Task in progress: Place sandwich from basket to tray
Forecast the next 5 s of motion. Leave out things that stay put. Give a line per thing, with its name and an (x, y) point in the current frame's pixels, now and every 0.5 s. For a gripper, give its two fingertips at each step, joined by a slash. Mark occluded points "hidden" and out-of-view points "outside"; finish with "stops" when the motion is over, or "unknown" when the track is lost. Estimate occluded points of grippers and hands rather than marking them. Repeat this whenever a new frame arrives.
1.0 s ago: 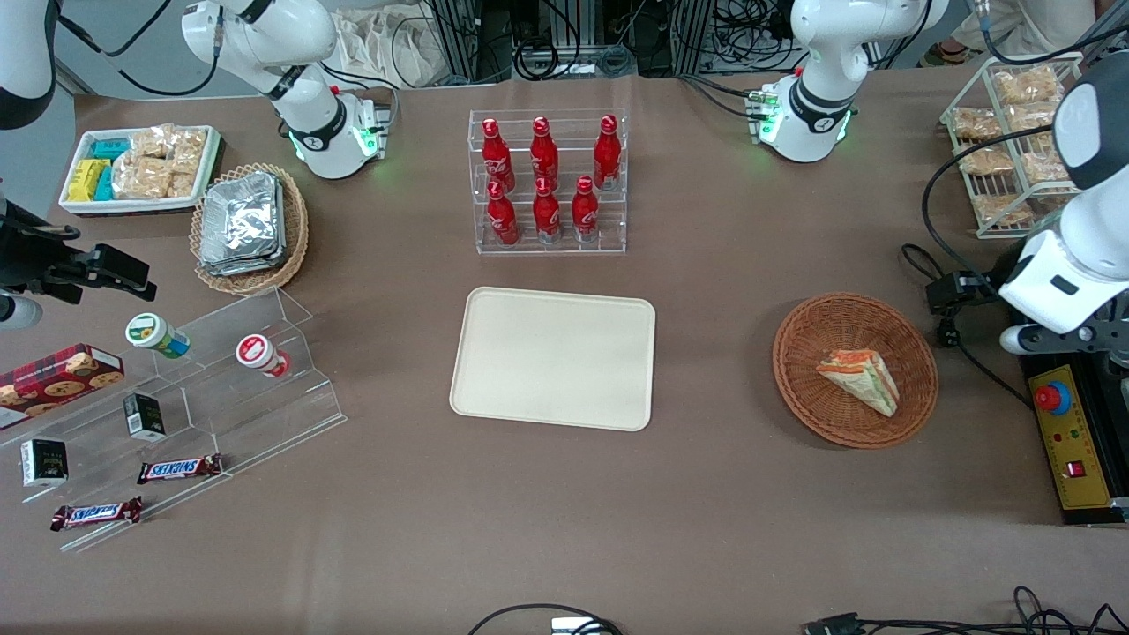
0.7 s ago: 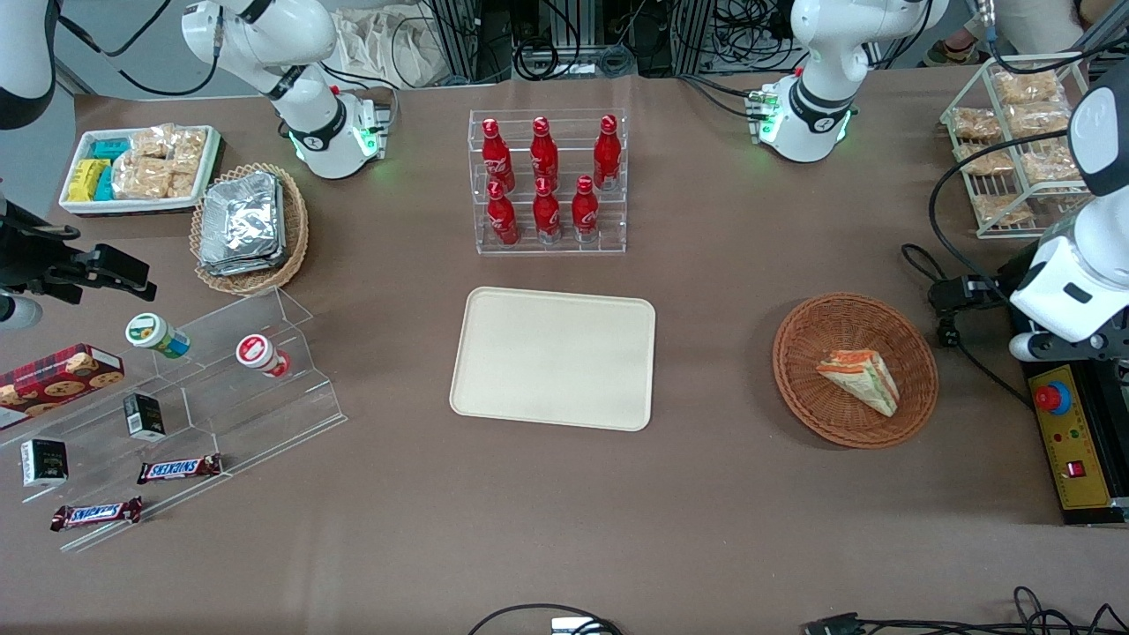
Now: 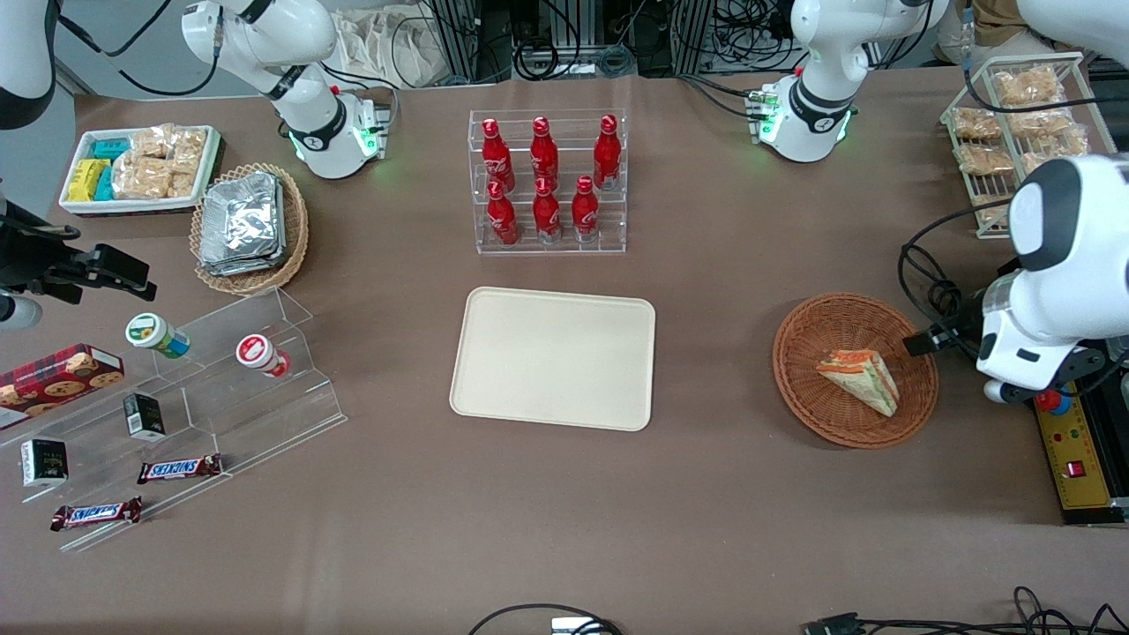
wrapped triangular sandwich: (861, 379) (861, 379) (861, 379) (861, 379) (854, 377) (791, 359) (727, 342) hidden hidden hidden hidden
gripper: (912, 343)/(965, 319) (883, 374)/(916, 336) (872, 386)/(898, 346) (859, 384)/(884, 345) (873, 386)/(883, 368) (910, 349)/(917, 343) (749, 322)/(758, 322) (633, 341)/(641, 341) (630, 350)/(636, 350) (619, 351)/(652, 352) (649, 351)/(703, 347)

